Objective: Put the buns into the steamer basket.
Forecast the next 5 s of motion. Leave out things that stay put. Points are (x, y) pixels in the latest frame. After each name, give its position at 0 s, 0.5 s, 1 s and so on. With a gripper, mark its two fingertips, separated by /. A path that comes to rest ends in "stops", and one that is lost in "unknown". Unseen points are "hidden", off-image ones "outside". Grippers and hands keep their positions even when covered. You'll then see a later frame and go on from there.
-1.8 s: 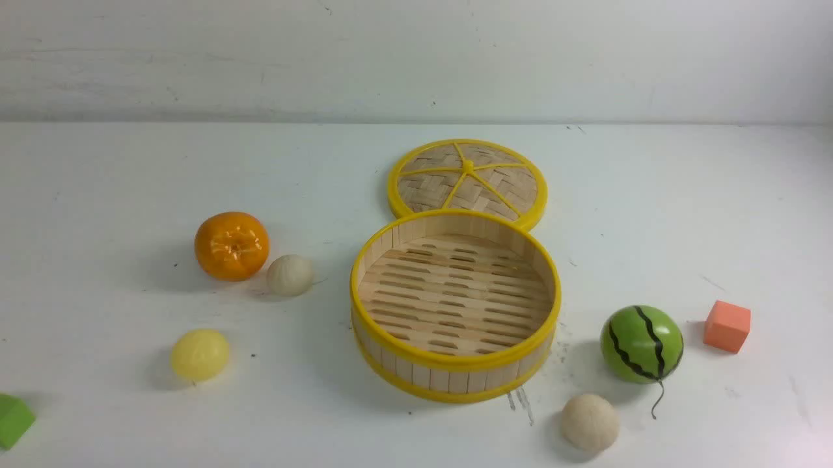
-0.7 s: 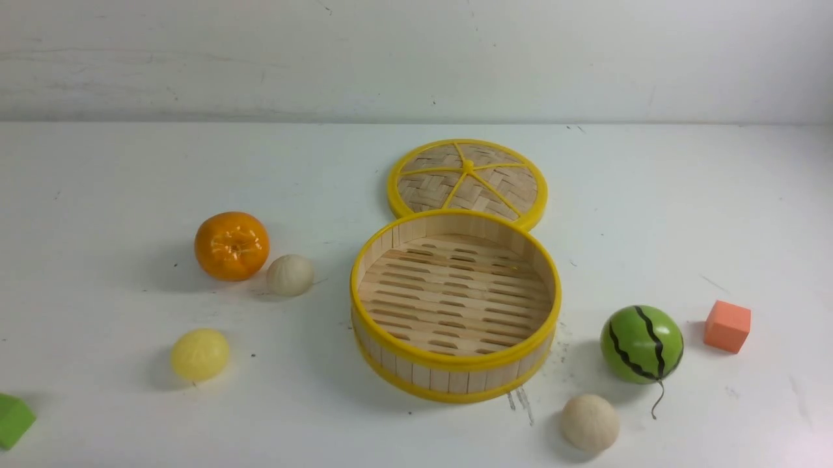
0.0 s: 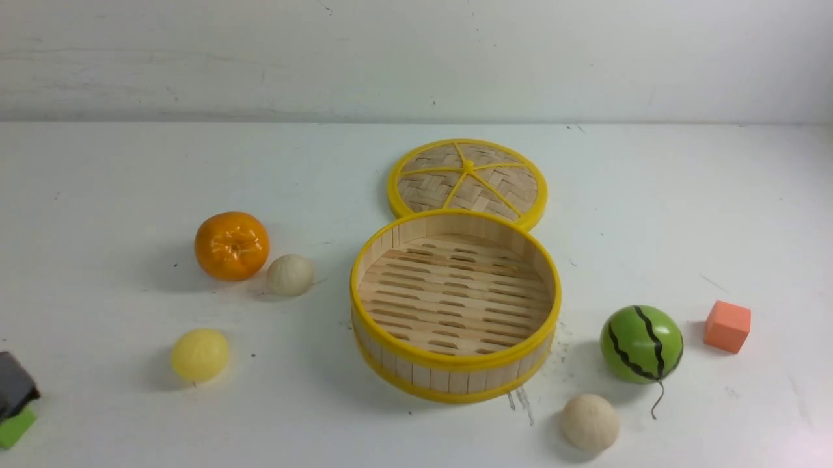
yellow bun: (200, 355) (200, 355) (200, 355) (200, 355) (200, 355) (200, 355) (200, 355) (200, 355) (200, 355) (200, 355) (290, 284)
robot's left gripper: (6, 371)/(9, 370) (157, 372)/(157, 372) (202, 370)/(202, 370) (183, 336)/(211, 341) (185, 345)/(220, 347) (181, 340)/(214, 344) (186, 344)/(219, 349) (182, 335)/(213, 338) (188, 341)/(218, 346) (203, 342)/(203, 342) (325, 255)/(325, 255)

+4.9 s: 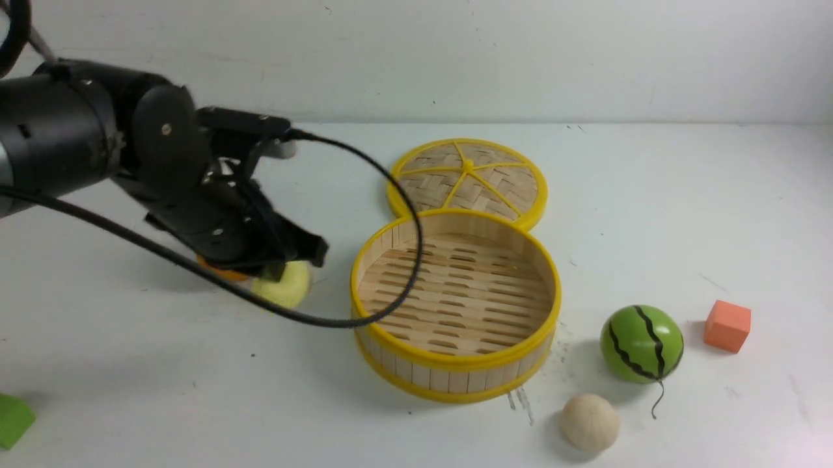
yellow bun: (281, 282) (326, 291) (371, 299) (416, 308) stops
white bun: hidden hidden hidden (290, 274) (290, 274) (291, 276) (321, 274) (371, 268) (420, 263) stops
robot's left gripper: (271, 272)/(271, 272) (425, 282)/(425, 282) (376, 248)/(416, 267) (275, 251)/(294, 257) (277, 243)/(303, 250) (277, 259)/(302, 267) (287, 262)/(293, 263) (385, 183)/(386, 184) (420, 247)/(432, 250) (387, 127)/(405, 129) (232, 230)/(232, 230)

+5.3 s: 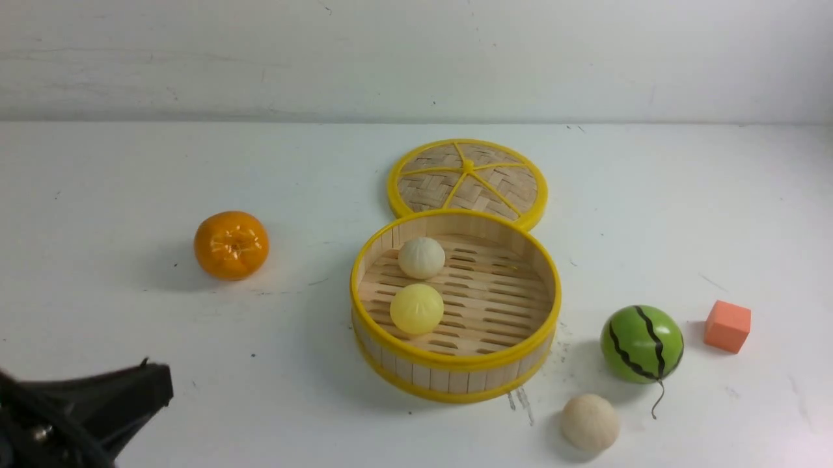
white bun: (590, 423) (590, 423) (590, 423) (590, 423) (590, 423) (590, 423) (590, 423) (552, 345) (493, 300) (481, 296) (480, 296)
robot's left gripper: (161, 376)/(161, 376) (154, 455)/(154, 455) (155, 464)/(155, 464) stops
robot's right gripper: outside outside outside outside (652, 419)/(659, 417) (568, 411)/(605, 402) (572, 412)/(594, 406) (574, 373)/(576, 373) (479, 283)/(489, 281) (515, 241)/(558, 232) (733, 352)/(733, 352)

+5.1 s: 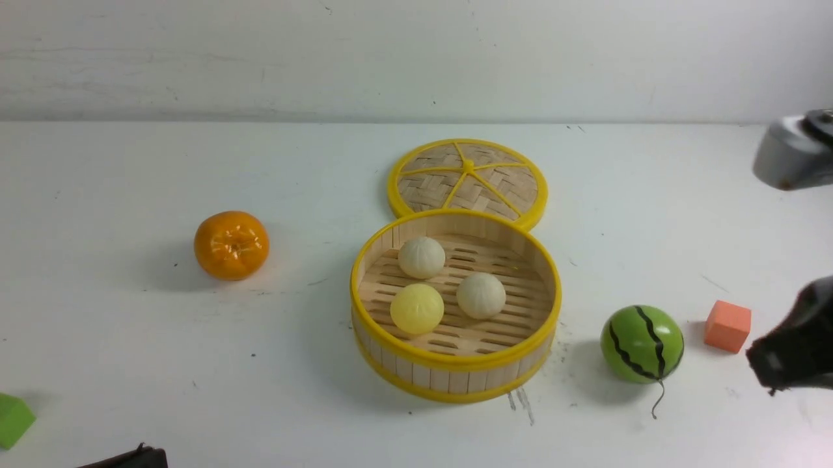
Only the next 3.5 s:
robot's left gripper: (153, 464)/(157, 465) (152, 464)/(158, 465) (151, 464)/(159, 466) (151, 464)/(160, 467) (123, 438)/(132, 440) outside stops
robot's right gripper: (753, 360)/(753, 360) outside outside stops

